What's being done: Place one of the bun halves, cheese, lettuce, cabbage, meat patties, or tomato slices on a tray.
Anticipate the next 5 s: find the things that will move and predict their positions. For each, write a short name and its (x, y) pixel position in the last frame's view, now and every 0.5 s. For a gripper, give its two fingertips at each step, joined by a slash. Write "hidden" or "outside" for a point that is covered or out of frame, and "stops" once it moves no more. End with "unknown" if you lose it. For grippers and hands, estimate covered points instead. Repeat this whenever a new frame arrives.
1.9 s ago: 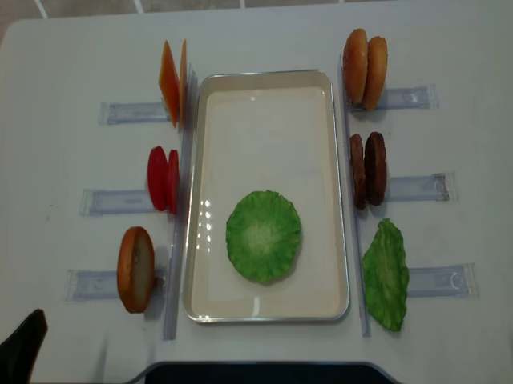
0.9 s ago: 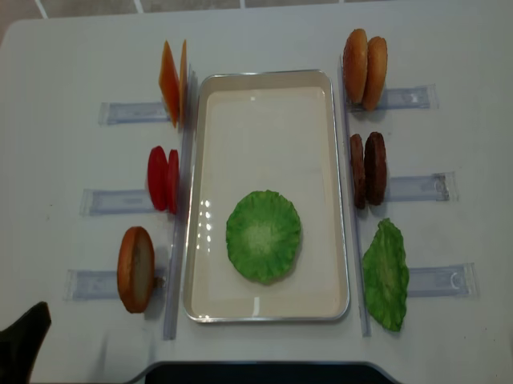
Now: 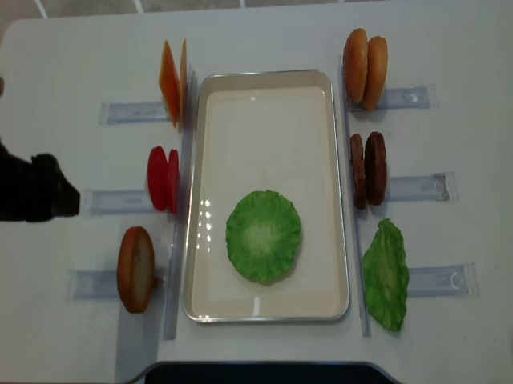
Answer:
red tomato slice: (173, 182) (173, 182) (173, 182) (173, 182) (173, 182) (173, 182) (173, 182) (173, 182) (177, 183) (172, 181) (169, 166)
black robot gripper: (48, 218)/(79, 210) (49, 124)/(96, 117) (60, 123)/(106, 117) (95, 129)/(141, 129) (135, 144)/(182, 148) (154, 160)/(201, 164) (161, 171)/(206, 175) (164, 176)/(207, 181) (173, 179)/(195, 183) (168, 176)/(178, 181) (164, 162)/(172, 165)

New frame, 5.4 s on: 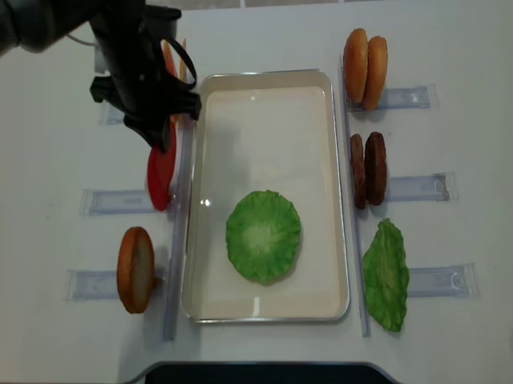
red tomato slice: (167, 154) (170, 168) (219, 192) (257, 202) (267, 209) (275, 220) (276, 223) (274, 226) (267, 229) stops
black robot gripper: (161, 150)/(168, 151) (165, 164)/(170, 165) (213, 187)/(219, 188) (249, 198)/(255, 198) (259, 205)/(264, 205) (267, 216)/(273, 216) (267, 219)/(273, 220) (254, 220)/(269, 221) (226, 221)/(262, 220) (197, 195)/(236, 203) (173, 172)/(213, 186)

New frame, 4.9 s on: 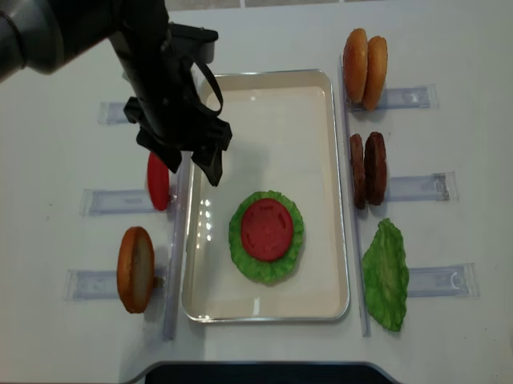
black robot gripper: (175, 172)/(215, 186) (139, 149)/(182, 158) (83, 129)/(128, 134) (23, 114)/(70, 115) (2, 128)/(50, 127) (3, 268)/(53, 264) (5, 325)/(46, 303) (1, 310)/(28, 288) (0, 310)/(20, 300) (0, 311)/(12, 305) (0, 312)/(10, 306)

